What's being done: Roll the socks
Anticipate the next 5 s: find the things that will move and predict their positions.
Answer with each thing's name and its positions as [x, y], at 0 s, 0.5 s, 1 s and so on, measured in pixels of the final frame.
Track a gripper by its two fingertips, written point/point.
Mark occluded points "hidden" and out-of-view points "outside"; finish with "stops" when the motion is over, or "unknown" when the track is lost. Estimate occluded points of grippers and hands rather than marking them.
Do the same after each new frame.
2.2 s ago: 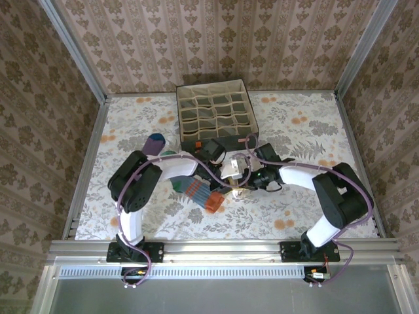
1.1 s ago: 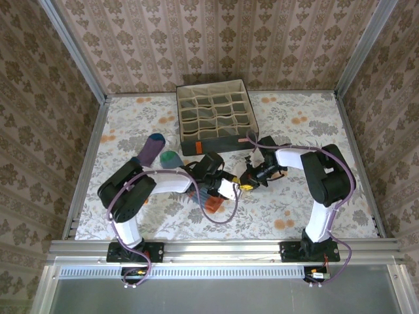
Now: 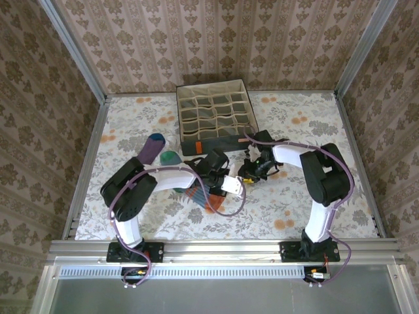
robot's left gripper: [233, 188]/[233, 188] [236, 188]/[236, 188] [237, 188]/[237, 188] [236, 187]/[236, 188] [230, 182]/[230, 190] [231, 179]/[229, 191] [236, 182]/[234, 191] [235, 185]/[235, 185] [233, 192]/[233, 192] stops
robot's right gripper: [240, 180]/[243, 181] [249, 177]/[255, 179] [244, 183]/[252, 185] [242, 183]/[243, 183] [241, 182]/[241, 182] [242, 182]/[242, 182] [242, 182]/[242, 182] [244, 176]/[248, 177] [232, 176]/[234, 176] [233, 179]/[235, 179] [246, 175]/[253, 176]

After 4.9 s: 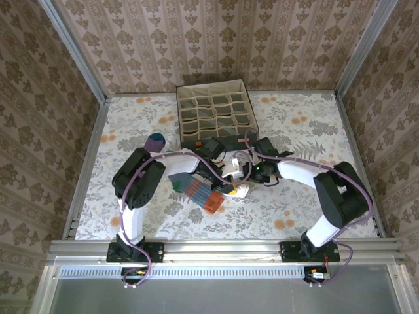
white sock: [238, 182] [236, 181] [235, 181] [235, 181] [234, 184] [234, 186] [235, 182] [235, 178] [234, 177] stops
robot's left gripper: [234, 191]/[234, 191] [234, 189]/[234, 189] [234, 188]/[234, 188] [229, 181]/[230, 189] [231, 185]/[230, 193] [235, 181]/[233, 193] [234, 181]/[234, 184] [235, 178]/[235, 180] [234, 175]/[235, 176] [234, 174]/[234, 174] [233, 172]/[233, 172]
robot's right gripper: [241, 177]/[248, 178] [243, 180]/[252, 182] [239, 183]/[241, 183] [240, 181]/[240, 181] [240, 181]/[240, 181] [239, 180]/[240, 180] [238, 179]/[243, 179] [248, 176]/[259, 179] [246, 175]/[255, 182] [238, 172]/[247, 180] [236, 167]/[244, 176]

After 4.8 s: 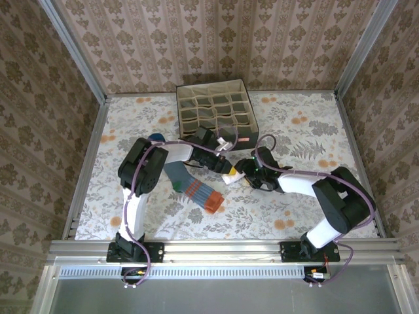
white sock: [232, 177] [230, 176] [232, 176] [233, 168] [227, 158] [224, 154] [225, 149] [229, 135] [234, 118] [238, 112] [242, 110]
robot's left gripper: [233, 173]/[234, 173] [232, 171]/[232, 171] [227, 175]/[231, 177] [221, 153]/[228, 166] [229, 142]/[228, 158] [231, 143]/[227, 158] [228, 148]/[227, 151] [223, 136]/[223, 138] [228, 116]/[230, 118] [240, 111]/[242, 113] [242, 113]/[244, 116]
robot's right gripper: [237, 168]/[245, 177] [235, 167]/[238, 171] [236, 171]/[237, 172] [240, 158]/[242, 158] [226, 146]/[228, 145] [221, 145]/[222, 143] [223, 140]/[224, 138] [230, 123]/[237, 116] [253, 115]/[263, 119] [250, 122]/[258, 126] [252, 125]/[254, 126]

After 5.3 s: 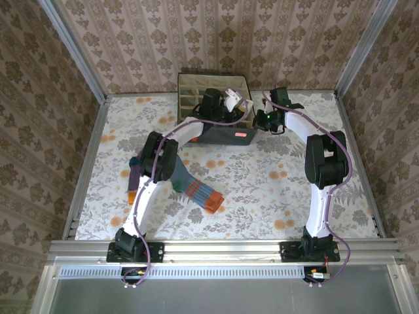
white sock: [244, 109] [242, 114] stops
robot's left gripper: [243, 110]/[245, 112] [240, 113]/[245, 120] [233, 105]/[244, 120] [229, 93]/[240, 106] [207, 92]/[223, 107] [195, 164]/[211, 181] [202, 192]/[212, 204] [209, 197]/[218, 209] [206, 211]/[208, 213] [197, 216]/[198, 218] [201, 218]/[203, 220]
robot's right gripper: [253, 126]/[254, 126] [253, 125]/[254, 125] [253, 126]/[254, 126] [253, 124]/[257, 126] [251, 116]/[259, 118] [235, 172]/[243, 169] [241, 183]/[249, 178] [239, 190]/[245, 183] [233, 186]/[241, 180] [186, 172]/[191, 167] [179, 175]/[184, 172]

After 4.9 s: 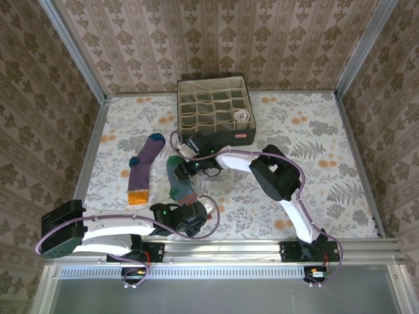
blue sock with orange cuff: [187, 190] [217, 188] [231, 186] [232, 184] [232, 182] [232, 181] [232, 180] stops
robot's left gripper: [198, 217]/[200, 219] [213, 219]/[215, 221] [220, 216]/[221, 218] [221, 212]/[222, 214] [223, 211]/[224, 212] [221, 208]/[224, 211] [212, 195]/[217, 208] [219, 195]/[223, 204] [222, 195]/[223, 197] stops
robot's right gripper: [177, 175]/[182, 172] [221, 172]/[228, 171] [236, 185]/[246, 182] [232, 206]/[241, 200] [226, 212]/[232, 206] [231, 206]/[231, 206] [235, 203]/[235, 203] [233, 203]/[233, 203] [231, 198]/[238, 194] [226, 212]/[230, 200] [228, 212]/[228, 199]

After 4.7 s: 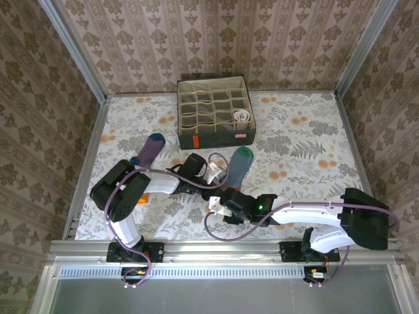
blue sock with orange cuff: [233, 177] [233, 178] [231, 180] [230, 182] stops
robot's left gripper: [222, 195]/[224, 196] [221, 196]/[222, 198] [214, 197]/[216, 199] [197, 189]/[202, 194] [201, 196]/[205, 206] [214, 197]/[217, 207] [219, 204]/[219, 204] [220, 201]/[220, 201] [220, 199]/[220, 199] [214, 194]/[217, 202] [219, 200]/[220, 203]
robot's right gripper: [225, 212]/[227, 200] [228, 211]/[228, 201] [224, 202]/[224, 202] [219, 212]/[219, 212] [219, 210]/[219, 209] [218, 209]/[218, 209] [221, 208]/[221, 208] [222, 205]/[227, 203] [225, 201]/[225, 201] [224, 205]/[224, 204] [223, 206]/[223, 206]

